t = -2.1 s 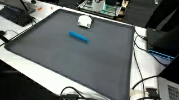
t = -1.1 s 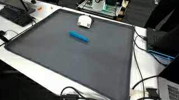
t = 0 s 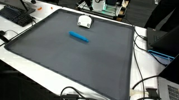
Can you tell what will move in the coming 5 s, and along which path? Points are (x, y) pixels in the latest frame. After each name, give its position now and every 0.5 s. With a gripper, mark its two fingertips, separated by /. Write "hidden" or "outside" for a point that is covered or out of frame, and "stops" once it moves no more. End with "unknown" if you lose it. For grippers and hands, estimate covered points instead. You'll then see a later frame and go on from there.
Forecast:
white dough cutter: (84, 21) (84, 21) (84, 21) (84, 21) (84, 21) (84, 21) (83, 21) (81, 19) (83, 17) (86, 16) (88, 21)
gripper: (90, 6)/(92, 10) (90, 11)/(90, 15) (90, 14)/(90, 18) (86, 17)/(86, 22) (86, 18)/(86, 23) (86, 20)/(85, 23) (85, 21)/(84, 22) (82, 20)/(82, 20) (84, 15)/(84, 15) (88, 14)/(88, 15) (89, 20)/(90, 20)

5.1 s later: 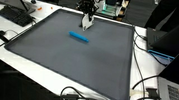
white dough cutter: (88, 22) (88, 28) (87, 34) (84, 36) (83, 38) (83, 39) (84, 38) (84, 38) (84, 35) (84, 33) (83, 32)
gripper: (89, 21)/(90, 21) (89, 27)/(89, 27) (88, 32)/(88, 32) (86, 34)/(86, 34) (84, 36)/(85, 36) (84, 37)/(85, 37) (84, 37)/(85, 37) (87, 35)/(88, 35) (91, 33)/(91, 34) (87, 31)/(88, 31) (83, 30)/(84, 30)

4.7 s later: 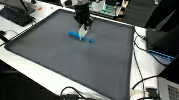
white dough cutter: (84, 31) (83, 32) (82, 34) (81, 34) (83, 34) (84, 34) (84, 33) (82, 32) (80, 30) (79, 30) (78, 32)
gripper: (85, 29)/(85, 30) (83, 30)/(84, 30) (83, 32)/(83, 32) (83, 33)/(83, 33) (83, 33)/(84, 33) (84, 33)/(85, 33) (87, 32)/(87, 32) (86, 30)/(86, 30) (81, 27)/(81, 28) (80, 28)/(81, 28) (80, 30)/(80, 30)

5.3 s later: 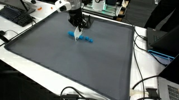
white dough cutter: (78, 33) (78, 34) (79, 34) (80, 33) (81, 32) (78, 30) (75, 30) (73, 30) (73, 32) (74, 32) (74, 33)
gripper: (79, 31)/(80, 31) (79, 32)/(80, 32) (80, 33)/(80, 33) (81, 31)/(81, 31) (83, 30)/(83, 30) (79, 28)/(80, 28) (76, 28)/(76, 28) (74, 29)/(75, 29) (74, 30)/(75, 30) (75, 31)/(76, 31) (76, 31)/(76, 31)

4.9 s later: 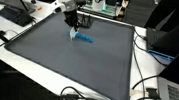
white dough cutter: (74, 33) (75, 33) (77, 31) (76, 29) (77, 24) (79, 20) (82, 17) (83, 18) (84, 19) (85, 20) (85, 21)
gripper: (76, 31)/(76, 31) (76, 31)/(77, 31) (78, 29)/(78, 29) (78, 27)/(78, 27) (78, 23)/(79, 23) (80, 19)/(80, 19) (84, 17)/(84, 17) (85, 18)/(85, 19) (86, 20)/(86, 20) (86, 21)/(86, 21) (86, 22)/(86, 22)

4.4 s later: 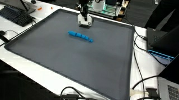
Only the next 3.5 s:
gripper: (86, 21)/(86, 21) (86, 21)/(86, 22) (86, 22)/(86, 23) (87, 21)/(86, 23) (88, 14)/(87, 18) (84, 9)/(87, 14) (80, 7)/(88, 11) (80, 6)/(92, 9)

